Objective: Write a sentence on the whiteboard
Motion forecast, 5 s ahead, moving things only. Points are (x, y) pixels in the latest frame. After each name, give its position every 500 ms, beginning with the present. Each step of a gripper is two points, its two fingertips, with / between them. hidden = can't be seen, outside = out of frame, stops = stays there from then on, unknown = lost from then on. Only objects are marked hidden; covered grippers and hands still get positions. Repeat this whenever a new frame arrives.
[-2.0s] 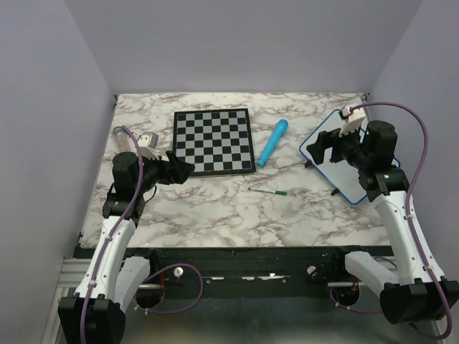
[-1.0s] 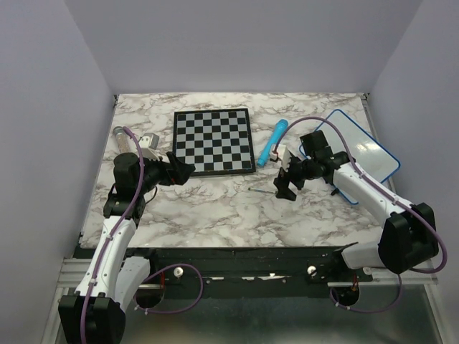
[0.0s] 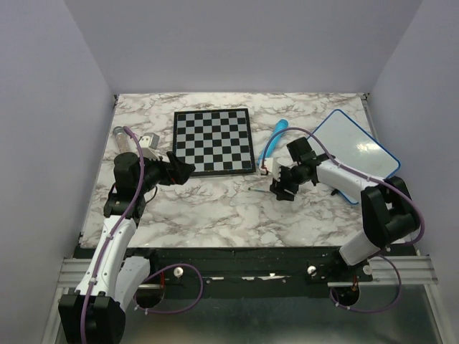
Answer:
white marker pen: (265, 191) (265, 191) (265, 193) (263, 195) (261, 198) (261, 199) (261, 199) (254, 190) (242, 198) (245, 200) (248, 204)
green marker cap: hidden hidden hidden hidden hidden hidden hidden (268, 189) (256, 195) (258, 196) hidden
robot's left gripper: (177, 164)/(194, 166) (179, 164)/(196, 166) (195, 172)/(206, 170) (225, 194)/(234, 189) (247, 197)/(252, 193) (252, 198)/(255, 196) (254, 197)/(254, 197) (246, 189)/(246, 189) (237, 199)/(237, 199) (239, 201)/(239, 201) (245, 206)/(245, 207)
robot's right gripper: (277, 198)/(279, 184) (278, 193)/(279, 191) (280, 195)/(280, 194) (276, 195)/(276, 195) (272, 198)/(272, 197) (272, 199)/(272, 198) (272, 199)/(272, 198) (271, 207)/(269, 188) (274, 211)/(269, 191) (272, 210)/(268, 190) (265, 212)/(261, 196)

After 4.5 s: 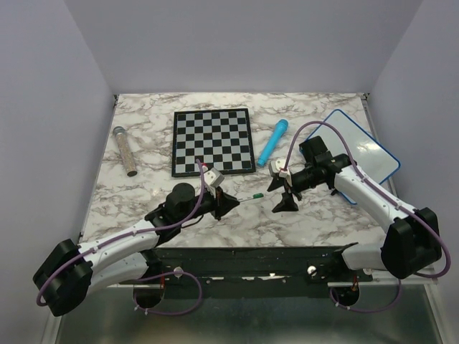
white marker pen: (245, 200) (248, 204) (251, 207) (254, 211) (254, 211) (254, 211) (254, 211) (254, 211) (254, 211) (251, 212) (248, 213)
green marker cap: (258, 196) hidden hidden hidden hidden hidden hidden hidden hidden hidden (263, 211)
robot's left gripper: (239, 201)/(239, 201) (245, 206)/(245, 207) (247, 208)/(247, 208) (249, 206)/(252, 212) (251, 210)/(255, 216) (252, 210)/(255, 215) (252, 211)/(255, 214) (253, 212)/(254, 214) (253, 213)/(253, 213) (247, 213)/(248, 214) (248, 213)/(248, 213)
robot's right gripper: (272, 210)/(268, 190) (265, 212)/(261, 196) (262, 211)/(260, 205) (262, 212)/(262, 211) (262, 212)/(262, 212) (262, 212)/(262, 212) (262, 213)/(261, 213) (262, 213)/(261, 213) (262, 213)/(262, 213) (269, 209)/(265, 192) (263, 213)/(262, 211)

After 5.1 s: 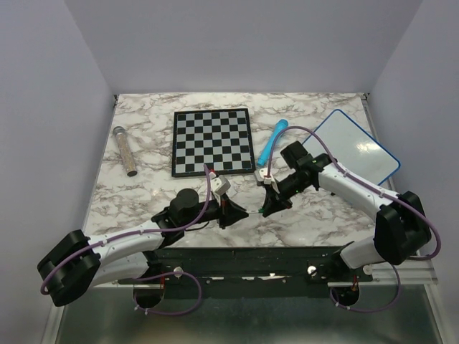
white marker pen: (248, 213) (239, 205) (229, 197) (225, 188) (221, 177) (219, 174) (217, 174) (217, 174) (218, 174) (218, 174) (218, 181)
green marker cap: (263, 211) hidden hidden (277, 205) stops
blue-framed whiteboard: (349, 156) (349, 156) (349, 156) (349, 156) (349, 156) (348, 156) (346, 155) (341, 152) (334, 147) (310, 157) (271, 160)
robot's left gripper: (248, 212)/(248, 213) (236, 204)/(237, 204) (228, 198)/(228, 199) (223, 177)/(224, 177) (220, 177)/(221, 178) (217, 176)/(218, 176) (216, 175)/(217, 175) (217, 175)/(217, 176) (218, 175)/(218, 176) (216, 176)/(217, 177) (211, 184)/(212, 185)
robot's right gripper: (263, 212)/(263, 212) (272, 202)/(272, 202) (281, 207)/(281, 197) (303, 172)/(311, 158) (356, 146)/(374, 138) (364, 135)/(380, 131) (357, 144)/(363, 142) (355, 137)/(355, 137) (354, 130)/(354, 130) (317, 149)/(317, 149) (269, 156)/(269, 156)

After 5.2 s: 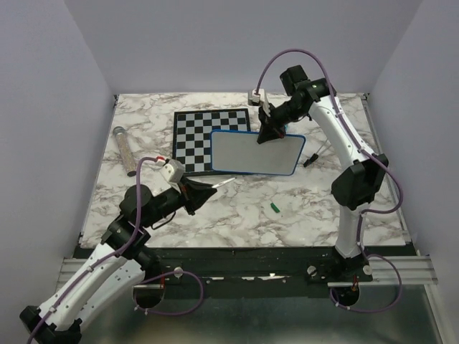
white marker pen: (219, 185) (220, 185) (220, 184) (220, 182) (220, 182) (214, 181) (211, 181) stops
blue-framed whiteboard: (257, 153) (254, 168) (255, 173) (256, 178) stops
robot's left gripper: (216, 188)/(216, 188) (220, 187)/(220, 187) (219, 185)/(220, 185) (218, 186)/(219, 186) (218, 185)/(218, 186) (213, 185)/(213, 185) (210, 183)/(210, 183) stops
robot's right gripper: (258, 141)/(258, 141) (255, 155)/(255, 155) (256, 161)/(256, 161) (258, 163)/(258, 163) stops

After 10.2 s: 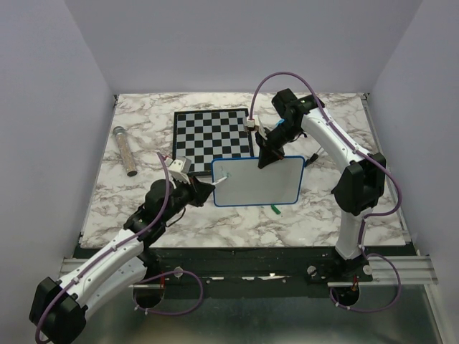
white marker pen: (213, 185) (217, 188) (216, 184) (214, 181) (214, 181) (218, 183) (220, 180) (220, 183) (220, 185) (224, 181) (226, 176)
robot's left gripper: (213, 185)/(213, 185) (217, 187)/(217, 187) (216, 182)/(217, 182) (211, 178)/(211, 178) (213, 182)/(213, 182) (218, 183)/(219, 184) (221, 180)/(221, 180) (219, 183)/(220, 183) (221, 187)/(221, 187) (224, 178)/(225, 178) (224, 180)/(224, 180)

